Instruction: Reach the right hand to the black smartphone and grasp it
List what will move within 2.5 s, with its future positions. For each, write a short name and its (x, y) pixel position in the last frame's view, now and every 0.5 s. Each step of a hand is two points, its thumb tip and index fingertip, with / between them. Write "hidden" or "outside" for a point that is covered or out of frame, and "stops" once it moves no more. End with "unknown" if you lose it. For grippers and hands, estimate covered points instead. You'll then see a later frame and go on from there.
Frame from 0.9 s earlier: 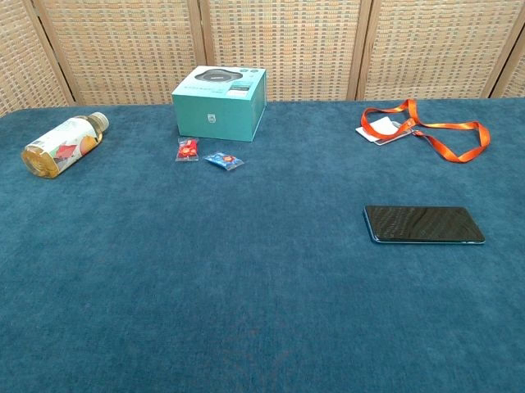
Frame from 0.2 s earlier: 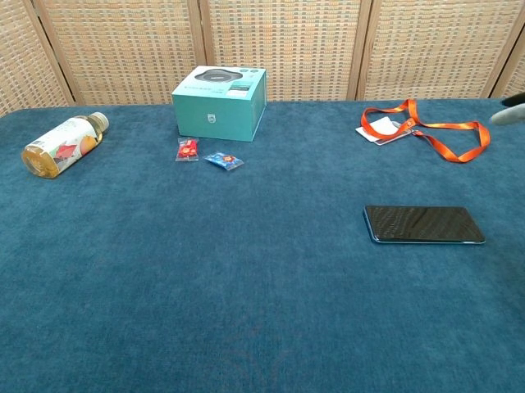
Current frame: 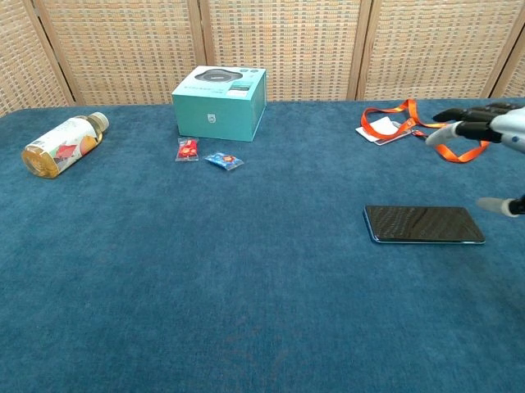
black smartphone: (423, 224) (423, 224) (423, 224) (424, 223) (421, 210) (423, 193)
five-fingered robot hand: (477, 202)/(427, 143) (421, 231)/(378, 188) (413, 244)/(371, 205) (412, 244)/(368, 203) (414, 229)/(376, 201) (415, 181)/(389, 174)

